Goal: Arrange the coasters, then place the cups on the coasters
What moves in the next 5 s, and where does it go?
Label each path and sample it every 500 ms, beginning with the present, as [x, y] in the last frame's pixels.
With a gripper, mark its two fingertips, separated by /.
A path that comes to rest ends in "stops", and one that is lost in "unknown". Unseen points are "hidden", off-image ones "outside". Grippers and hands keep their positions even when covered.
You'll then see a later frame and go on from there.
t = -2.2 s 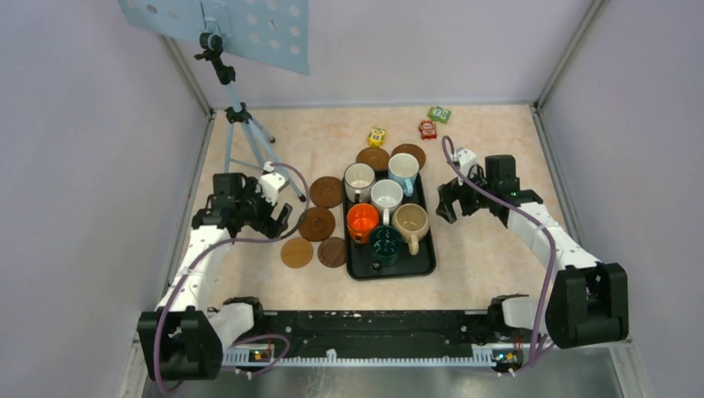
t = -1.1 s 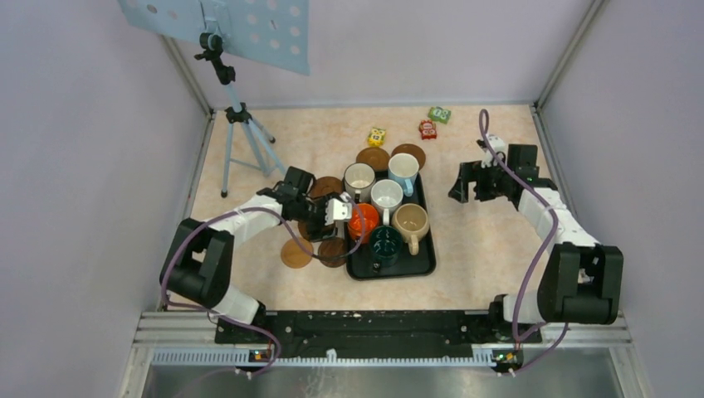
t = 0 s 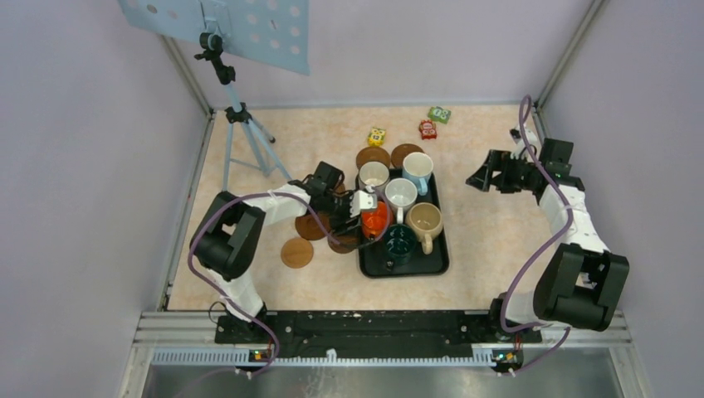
black tray: [401, 222] [431, 221] [442, 220] [442, 220] [442, 220] [442, 220] [444, 220] [468, 221] [491, 222] [505, 222] [505, 222]
cream mug with dark rim: [374, 178] [406, 175] [416, 175] [416, 175] [416, 175] [416, 175] [418, 175] [444, 174] [464, 176] [479, 177] [479, 177]
light blue mug: [418, 170] [450, 169] [460, 169] [460, 169] [460, 169] [460, 169] [462, 169] [488, 170] [509, 171] [524, 171] [524, 171]
white mug: [400, 196] [433, 194] [443, 194] [443, 194] [443, 194] [443, 194] [445, 194] [472, 194] [493, 195] [507, 196] hidden
orange mug: [375, 219] [407, 217] [418, 217] [418, 217] [418, 217] [418, 217] [420, 217] [445, 218] [468, 220] [482, 219] [482, 219]
tan mug: [425, 222] [456, 221] [466, 221] [466, 221] [466, 221] [466, 221] [468, 221] [485, 223] hidden hidden [532, 223]
dark green mug: [398, 242] [429, 240] [440, 240] [440, 240] [440, 240] [440, 240] [442, 240] [468, 242] [493, 243] [506, 243] hidden
dark walnut coaster: [343, 240] [374, 228] [376, 235] [363, 246] stops
robot's left gripper: [357, 218]/[358, 235] [394, 210]/[394, 227] [378, 220]/[379, 240] [349, 228]/[349, 253] [329, 223]/[331, 251] [323, 221]/[329, 251] [324, 218]/[330, 247] [325, 216]/[332, 244] [325, 217]/[332, 244] [328, 214]/[337, 239] [343, 165]/[360, 184]
robot's right gripper: [468, 181]/[489, 181] [473, 179]/[495, 176] [443, 168]/[464, 152] [405, 192]/[420, 168] [385, 216]/[393, 191] [388, 231]/[393, 206] [393, 233]/[395, 208] [421, 231]/[425, 206] [442, 236]/[442, 211] [453, 233]/[456, 209] [409, 160]/[425, 149]

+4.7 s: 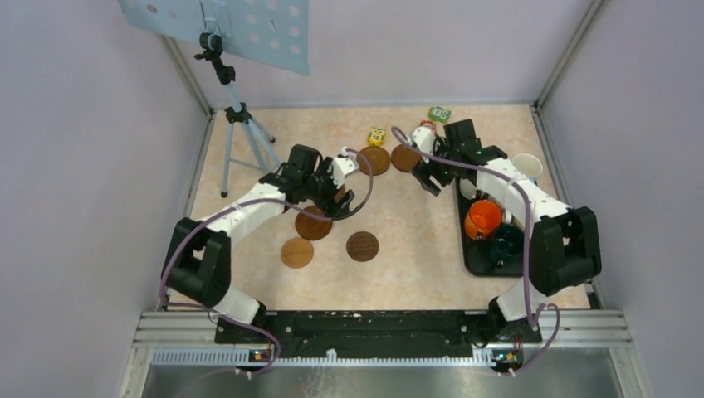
brown rimmed wooden coaster: [373, 161] [373, 161] [373, 161] [373, 162] [369, 173] [371, 182] stops
brown rimmed wooden coaster: [408, 157] [408, 157] [408, 157] [408, 158] [411, 170] [414, 178] stops
robot's left gripper: [336, 189]/[349, 211] [349, 151]/[369, 164] [352, 148]/[372, 159] [357, 152]/[373, 162] [354, 166]/[367, 175] [359, 174]/[372, 184] [350, 171]/[368, 185] [330, 180]/[347, 192] [322, 183]/[336, 192] [328, 174]/[342, 183] [325, 169]/[338, 177]
robot's right gripper: [424, 187]/[437, 168] [405, 165]/[423, 157] [404, 154]/[423, 148] [408, 158]/[423, 152] [415, 170]/[427, 165] [420, 179]/[431, 174] [419, 184]/[433, 177] [414, 179]/[428, 172] [408, 181]/[421, 174] stops

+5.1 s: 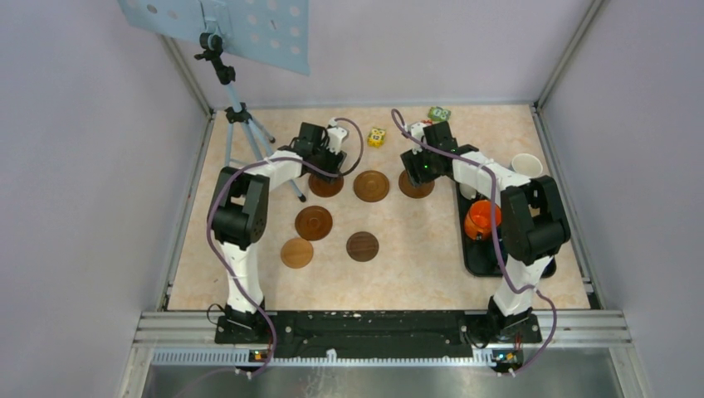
dark walnut coaster: [362, 246] [362, 246] [362, 246] [362, 246] [362, 246] [362, 246] [362, 246] [363, 247] [372, 251] [381, 256] [388, 259]
brown rimmed wooden coaster: [313, 223] [313, 223] [313, 223] [313, 223] [313, 223] [313, 223] [313, 223] [316, 224] [336, 226] [356, 229] [371, 231]
light blue tripod music stand: [229, 97] [229, 97] [229, 97] [228, 98] [221, 96] [215, 95] stops
robot's left gripper: [323, 169]/[336, 177] [317, 172]/[335, 183] [312, 175]/[331, 187] [310, 183]/[330, 194] [305, 187]/[325, 196] [297, 185]/[316, 194] [301, 196]/[317, 209] [299, 213]/[313, 225] [336, 218]/[343, 229] [365, 214]/[371, 225] [342, 211]/[354, 234]
robot's right gripper: [410, 181]/[423, 175] [409, 183]/[422, 176] [410, 184]/[423, 177] [410, 184]/[423, 177] [410, 184]/[423, 177] [406, 186]/[419, 179] [380, 217]/[390, 206] [378, 218]/[388, 208] [406, 205]/[417, 198] [418, 206]/[430, 199] [412, 225]/[422, 215]

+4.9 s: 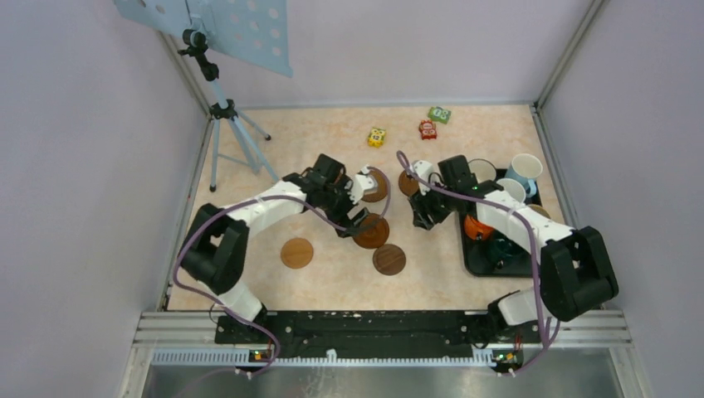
light wooden coaster: [297, 253] [297, 253] [297, 253] [297, 253] [303, 251] [317, 237] stops
dark walnut coaster: [388, 259] [388, 259] [388, 259] [390, 258] [411, 244] [423, 235] stops
robot's left gripper: [346, 211]/[358, 234] [298, 232]/[309, 253] [289, 238]/[299, 257] [296, 237]/[302, 249] [310, 234]/[314, 243] [323, 218]/[326, 225] [324, 214]/[328, 221] [322, 206]/[329, 218] [326, 188]/[335, 200] [326, 190]/[335, 200] [325, 194]/[332, 202]
robot's right gripper: [414, 223]/[424, 213] [395, 243]/[402, 229] [396, 247]/[402, 233] [397, 245]/[403, 231] [419, 231]/[427, 218] [432, 224]/[441, 212] [430, 219]/[439, 208] [424, 219]/[433, 208] [416, 197]/[427, 187] stops

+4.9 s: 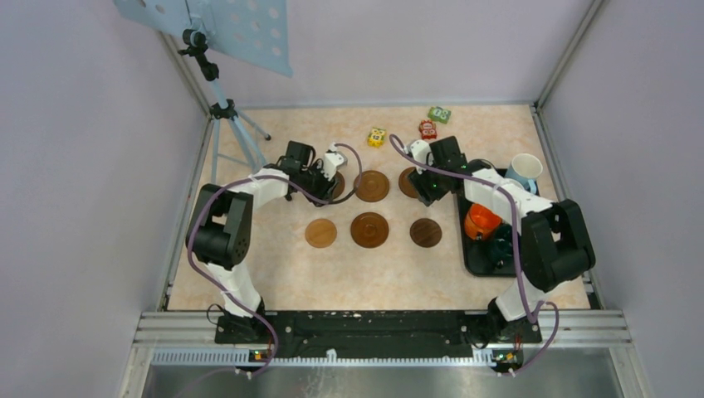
light blue mug: [524, 171] [524, 171] [524, 171] [524, 171] [524, 171] [524, 171] [522, 171] [522, 167] [520, 153] [462, 123] [399, 136]
robot's left gripper: [325, 194]/[332, 202] [321, 190]/[333, 202] [321, 182]/[337, 203] [329, 190]/[343, 212] [331, 193]/[345, 214] [332, 193]/[345, 214] [333, 195]/[346, 215] [334, 195]/[347, 216] [331, 190]/[346, 211] [322, 187]/[338, 211] [289, 183]/[312, 206]
robot's right gripper: [421, 198]/[431, 189] [421, 194]/[433, 184] [442, 177]/[463, 163] [527, 183]/[549, 179] [533, 189]/[546, 186] [530, 191]/[542, 188] [523, 195]/[533, 192] [526, 191]/[529, 191] [534, 175]/[537, 174] [491, 136]/[494, 135] [410, 156]/[412, 154]

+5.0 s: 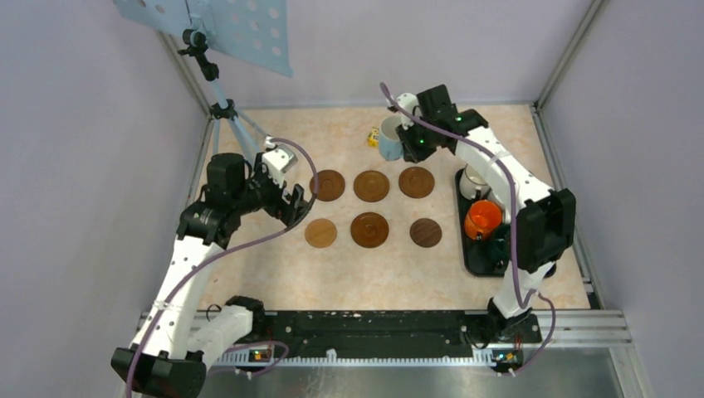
light blue mug: [393, 139] [360, 160] [335, 163] [327, 172] stops
robot's left gripper: [287, 183]/[310, 205] [275, 191]/[300, 206] [267, 188]/[293, 200] [268, 188]/[293, 200] [268, 188]/[293, 200] [269, 188]/[294, 200] [269, 188]/[294, 200] [269, 188]/[294, 200] [269, 188]/[294, 200] [274, 190]/[297, 202] [280, 192]/[301, 205]
robot's right gripper: [405, 158]/[408, 156] [373, 178]/[375, 176] [348, 178]/[350, 176] [340, 189]/[342, 186] [338, 186]/[341, 184] [338, 188]/[341, 186] [338, 189]/[340, 187] [336, 191]/[340, 187] [333, 195]/[345, 185] [347, 194]/[363, 180] [429, 181]/[450, 173]

